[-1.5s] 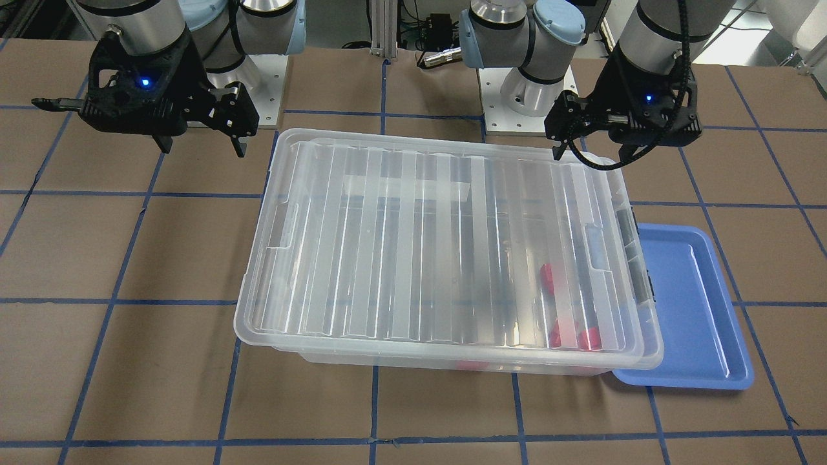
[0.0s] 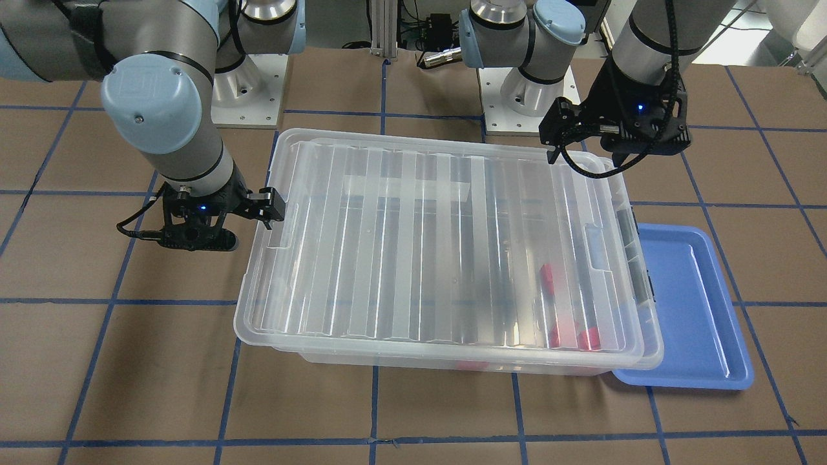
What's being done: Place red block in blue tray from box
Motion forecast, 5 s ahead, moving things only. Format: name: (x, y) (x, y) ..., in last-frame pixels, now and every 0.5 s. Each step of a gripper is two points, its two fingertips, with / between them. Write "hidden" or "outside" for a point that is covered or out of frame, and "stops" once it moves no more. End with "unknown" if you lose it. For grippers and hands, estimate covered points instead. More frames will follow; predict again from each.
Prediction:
clear plastic box lid: (441, 242) (439, 241) (431, 241) (416, 240) (380, 239) (346, 238) (337, 237) (328, 236) stops
robot's left gripper: (611, 164)/(552, 161) (612, 164)/(552, 160) (612, 164)/(553, 160) (612, 164)/(553, 160) (612, 164)/(553, 161) (612, 165)/(553, 162) (627, 187)/(568, 183) (628, 229)/(582, 225) (604, 243)/(564, 241) (587, 255)/(549, 253) (579, 261)/(542, 259)
robot's right gripper: (267, 223)/(211, 220) (268, 223)/(212, 221) (264, 225)/(209, 222) (243, 227)/(186, 222) (208, 229)/(149, 224) (173, 229)/(112, 224) (156, 228)/(93, 223) (150, 228)/(88, 223) (149, 227)/(86, 222) (177, 204)/(112, 202) (202, 166)/(134, 164)

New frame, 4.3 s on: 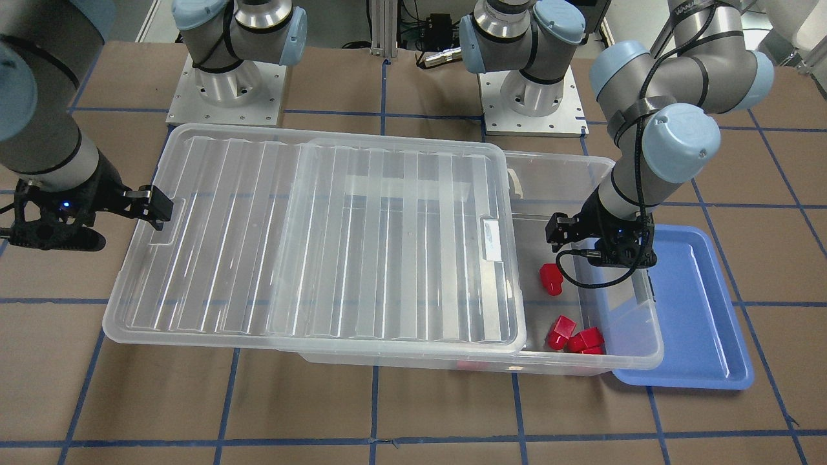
red block: (552, 278) (552, 278) (552, 278) (552, 278) (552, 278) (557, 278) (577, 278) (644, 273) (710, 269) (730, 281) (700, 304)
robot's left gripper: (593, 251)/(554, 248) (582, 258)/(545, 256) (576, 263)/(539, 261) (571, 266)/(535, 264) (566, 272)/(532, 270) (559, 277)/(540, 277) (570, 275)/(553, 275) (610, 255)/(590, 255) (727, 242)/(705, 242) (738, 280)/(718, 279) (701, 302)/(684, 300)
robot's right gripper: (159, 223)/(95, 219) (197, 175)/(130, 174) (201, 163)/(133, 160) (202, 162)/(133, 159) (203, 162)/(135, 159) (203, 162)/(135, 159) (203, 161)/(135, 159) (203, 161)/(135, 159) (199, 164)/(130, 162) (136, 173)/(66, 172) (98, 181)/(34, 185)

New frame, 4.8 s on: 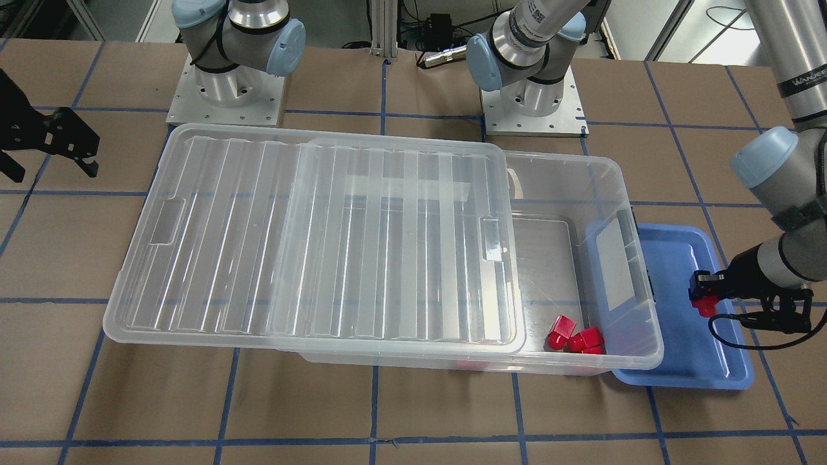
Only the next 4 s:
clear plastic box lid: (322, 235) (322, 235) (324, 235) (357, 237) (390, 239) (428, 242) (447, 243) stops
red block: (706, 304) (691, 306) (677, 309) stops
robot's left gripper: (709, 297)/(691, 296) (689, 305)/(674, 304) (684, 306)/(668, 305) (719, 300)/(678, 298) (764, 258)/(710, 254) (717, 196)/(654, 193) (625, 171)/(564, 170) (597, 153)/(539, 152) (599, 150)/(540, 149)
robot's right gripper: (93, 173)/(25, 177) (119, 195)/(62, 200) (136, 211)/(81, 211) (162, 218)/(107, 218) (205, 231)/(151, 228) (247, 239)/(192, 236) (252, 248)/(196, 245) (248, 207)/(183, 203) (256, 186)/(189, 183)

